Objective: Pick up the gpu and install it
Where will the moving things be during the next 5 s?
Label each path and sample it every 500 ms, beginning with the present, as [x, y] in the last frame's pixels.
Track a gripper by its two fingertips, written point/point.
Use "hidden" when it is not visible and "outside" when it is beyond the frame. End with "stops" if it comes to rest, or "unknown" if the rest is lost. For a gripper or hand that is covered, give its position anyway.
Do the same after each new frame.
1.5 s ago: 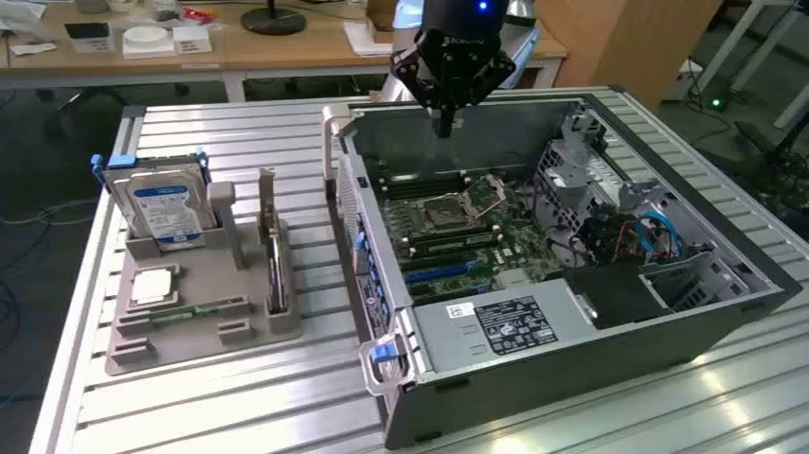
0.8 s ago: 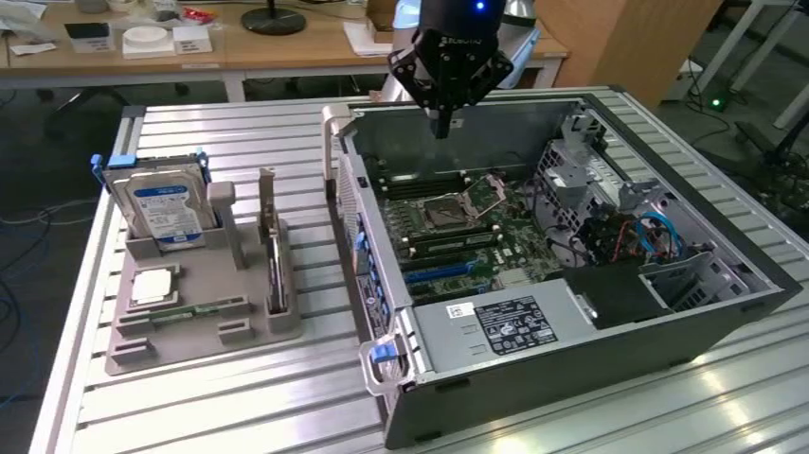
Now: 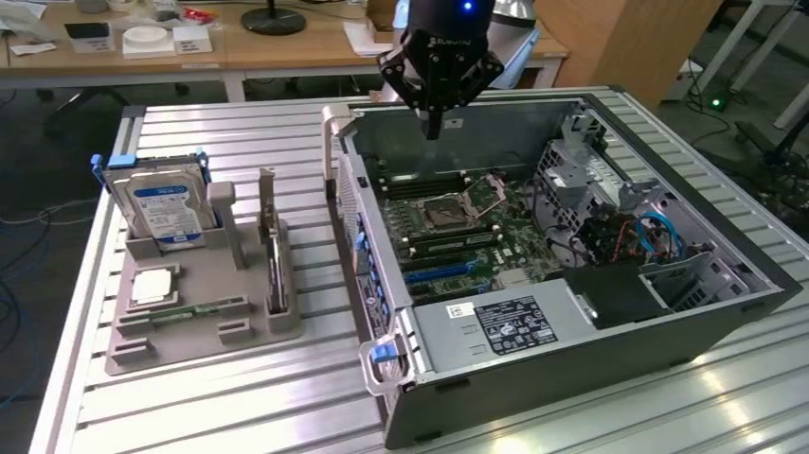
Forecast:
gripper: [429, 135]/[429, 135] [424, 136]/[424, 136] [420, 136]/[420, 136] [417, 137]/[416, 137] [413, 137]/[413, 137] [410, 138]/[409, 138] [406, 138]/[406, 138] [403, 139]/[402, 139] [399, 140]/[399, 140] [396, 140]/[396, 140] [393, 141]/[392, 141]

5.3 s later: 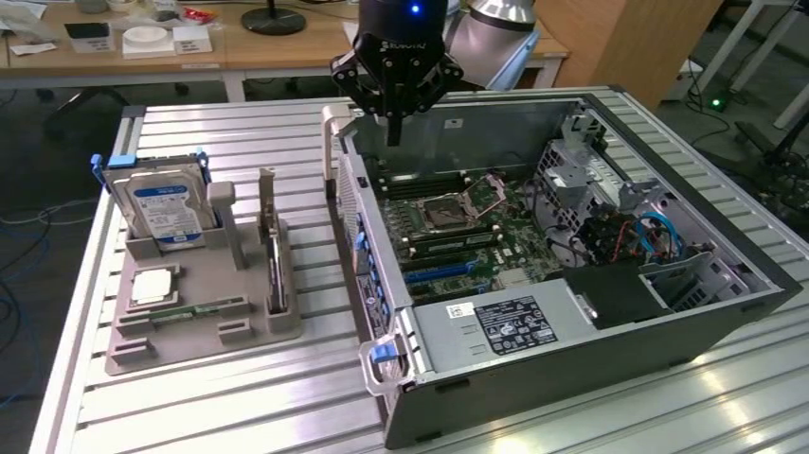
gripper: [391, 141]/[391, 141] [388, 142]/[388, 142] [385, 143]/[385, 143] [382, 143]/[382, 143] [378, 144]/[378, 144] [375, 145]/[374, 145] [371, 145]/[370, 145] [367, 146]/[366, 146] [362, 147]/[361, 147] [357, 148]/[357, 148] [353, 149]/[352, 149]

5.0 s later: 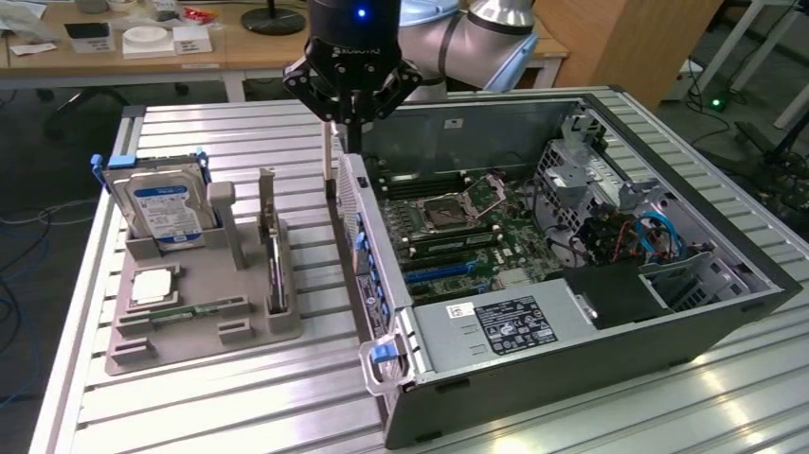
gripper: [353, 149]/[352, 149] [347, 150]/[346, 150] [341, 151]/[340, 151] [335, 152]/[335, 152] [330, 153]/[329, 153] [324, 154]/[324, 154] [319, 155]/[318, 155] [313, 156]/[313, 156] [308, 157]/[307, 157] [302, 158]/[302, 158] [296, 159]/[296, 159]

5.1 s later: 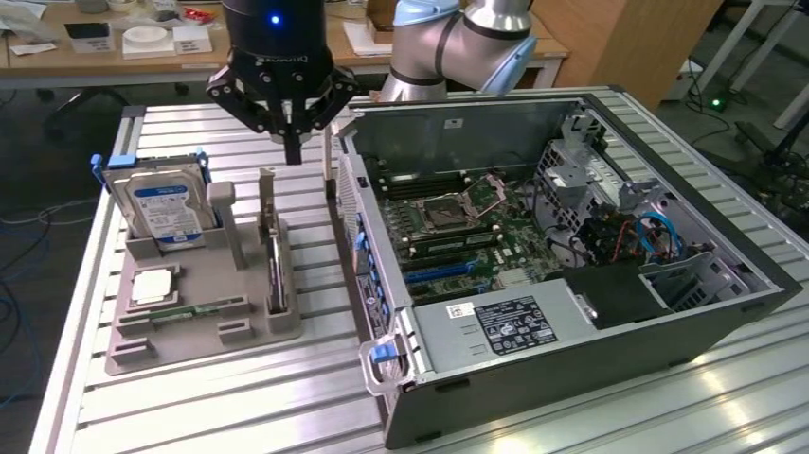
gripper: [295, 160]/[294, 160] [287, 161]/[287, 161] [281, 162]/[280, 162] [274, 163]/[273, 164] [267, 165]/[266, 165] [259, 166]/[259, 166] [252, 167]/[251, 167] [251, 167]/[251, 167] [251, 167]/[251, 167] [252, 167]/[250, 167] [262, 167]/[241, 168]

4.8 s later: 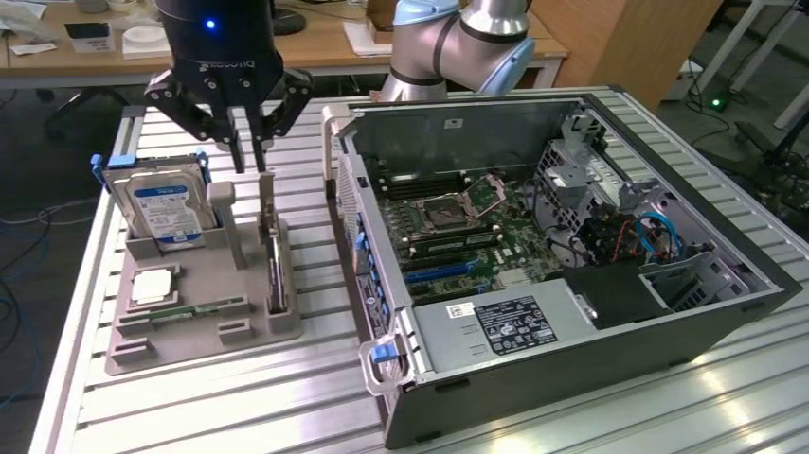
gripper: [258, 167]/[244, 168] [269, 166]/[233, 168] [276, 164]/[224, 167] [279, 164]/[221, 171] [279, 171]/[222, 178] [280, 178]/[224, 185] [281, 185]/[226, 192] [282, 189]/[227, 196] [282, 189]/[228, 196] [282, 191]/[230, 198] [283, 197]/[231, 204]

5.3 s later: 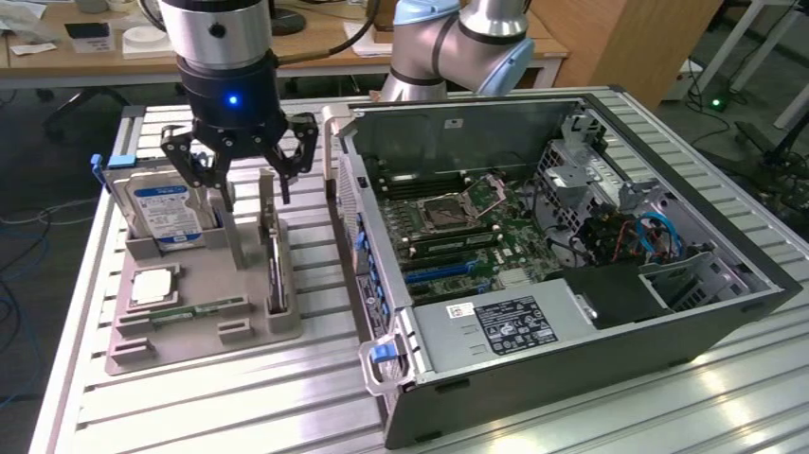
gripper: [283, 199]/[232, 206] [284, 203]/[233, 210] [284, 208]/[234, 216] [285, 216]/[235, 223] [287, 224]/[237, 232] [287, 230]/[238, 237] [289, 233]/[240, 241] [290, 236]/[241, 243] [292, 238]/[244, 245] [295, 239]/[247, 247] [295, 244]/[249, 252]

